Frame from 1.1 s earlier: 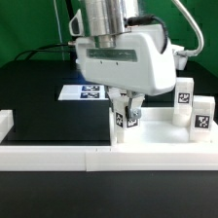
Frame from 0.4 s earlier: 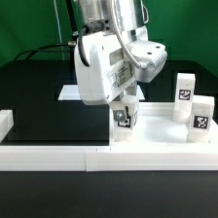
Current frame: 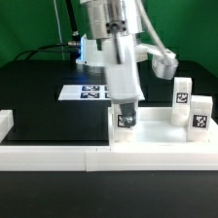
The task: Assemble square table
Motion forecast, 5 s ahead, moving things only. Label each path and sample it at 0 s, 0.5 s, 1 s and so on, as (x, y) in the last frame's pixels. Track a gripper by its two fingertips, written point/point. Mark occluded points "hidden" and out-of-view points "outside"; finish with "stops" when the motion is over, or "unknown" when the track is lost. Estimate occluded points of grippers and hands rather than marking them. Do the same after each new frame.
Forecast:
gripper: (128, 112)/(131, 123) (119, 114)/(141, 122) (124, 94)/(155, 97) (122, 92)/(153, 95) (122, 93)/(153, 95) (113, 104)/(150, 107) (117, 123)/(152, 129) (120, 124)/(137, 128) (121, 124)/(138, 128) (119, 124)/(136, 128) (124, 93)/(161, 97)

